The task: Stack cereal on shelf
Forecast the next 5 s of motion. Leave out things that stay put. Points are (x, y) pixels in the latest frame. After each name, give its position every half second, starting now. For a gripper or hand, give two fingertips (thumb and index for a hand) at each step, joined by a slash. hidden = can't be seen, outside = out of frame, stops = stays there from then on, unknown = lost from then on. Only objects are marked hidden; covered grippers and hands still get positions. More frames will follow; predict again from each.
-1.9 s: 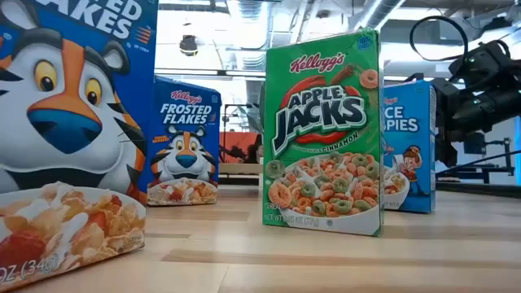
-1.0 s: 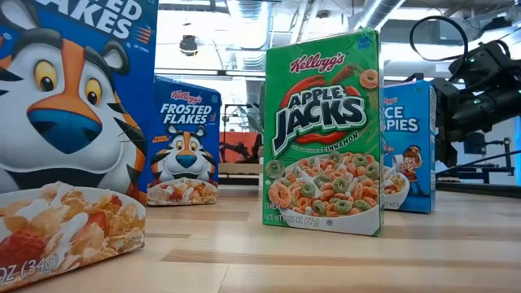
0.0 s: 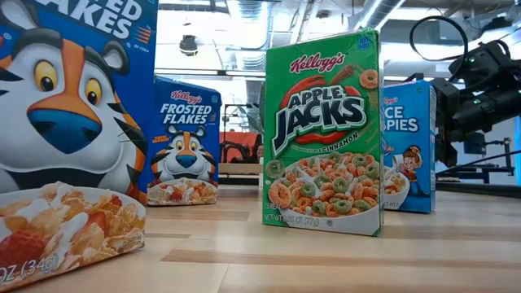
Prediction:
robot's left gripper: (136, 78)/(127, 59) (136, 84)/(133, 58) (138, 89)/(139, 64) (139, 68)/(137, 41) (138, 59)/(134, 31) outside outside outside outside outside outside
robot's right gripper: (391, 133)/(395, 155) (390, 138)/(396, 156) (387, 136)/(398, 159) (379, 44)/(375, 75) (404, 35)/(406, 65) outside outside outside outside outside outside

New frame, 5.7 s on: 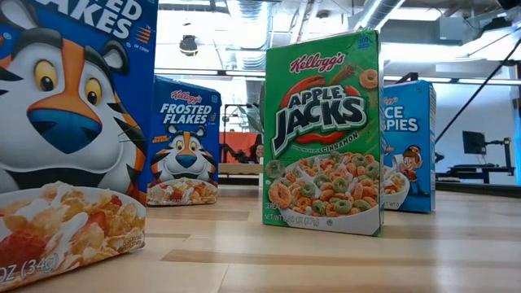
blue Rice Krispies box: hidden hidden hidden hidden hidden hidden hidden hidden (511, 72) (451, 30) (378, 10)
robot's right gripper: outside outside outside outside outside outside outside outside outside outside/(458, 2) outside

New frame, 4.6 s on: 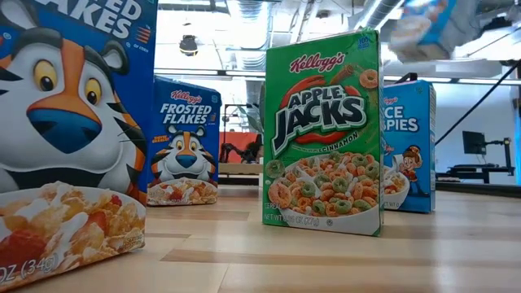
blue Rice Krispies box: (436, 20) (364, 8) (311, 29) (269, 73) (235, 110) (233, 120) (232, 122) (237, 131) stops
robot's left gripper: outside outside outside outside (154, 2)/outside (153, 8)/outside (153, 11)/outside stops
robot's right gripper: outside outside (301, 7)/(304, 16) (255, 67)/(259, 72) (237, 100)/(239, 102) (233, 104)/(235, 105) (234, 104)/(235, 105) (236, 118)/(238, 118) stops

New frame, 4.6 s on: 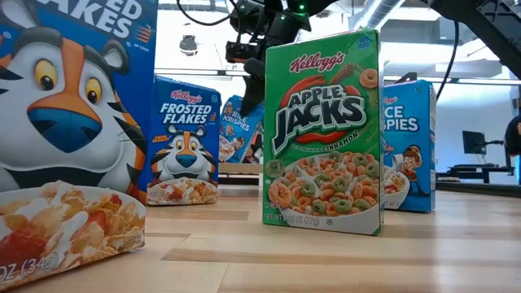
robot's right gripper: (239, 116)/(240, 116) (237, 115)/(239, 115) (236, 115)/(237, 114) (234, 117)/(235, 117) (232, 112)/(233, 112) (235, 114)/(236, 114) (235, 114)/(235, 113) (228, 107)/(229, 106) (224, 100)/(226, 100) (239, 33)/(241, 37) (264, 12)/(270, 20)

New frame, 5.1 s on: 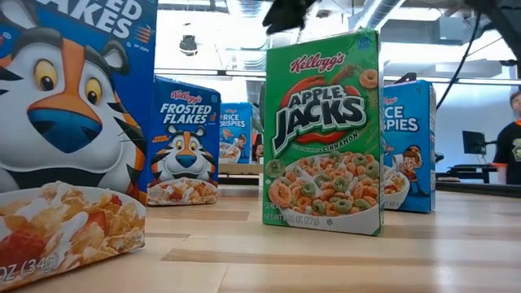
bystander's hand: outside (489, 182)/(485, 187) (488, 186)/(484, 190) (482, 183)/(476, 190) (495, 183)/(487, 191) (507, 183)/(499, 192) (501, 183)/(493, 192) (493, 183)/(485, 192) (493, 183)/(485, 192) (499, 183)/(492, 192) (506, 183)/(499, 192)
robot's left gripper: (151, 22)/outside (151, 22)/outside (151, 22)/outside (150, 23)/outside (150, 24)/outside (150, 24)/outside (150, 24)/outside (150, 25)/outside (148, 29)/outside (148, 29)/outside (146, 37)/(154, 4)
robot's right gripper: (258, 25)/(263, 34) outside/(281, 3) (287, 19)/(286, 34) (255, 75)/(259, 87) (249, 108)/(254, 114) (249, 118)/(251, 120) (247, 101)/(249, 103) (281, 25)/(282, 28) (304, 49)/(306, 50) (302, 34)/(302, 34) (337, 63)/(337, 63)

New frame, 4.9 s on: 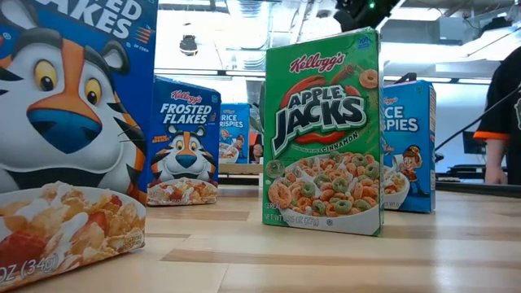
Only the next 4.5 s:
robot's right gripper: (331, 59)/(332, 59) (348, 49)/(349, 50) (396, 91)/(396, 91) (437, 103)/(437, 103) (389, 69)/(392, 70) outside outside/(454, 1) outside outside (422, 44)/(417, 77)

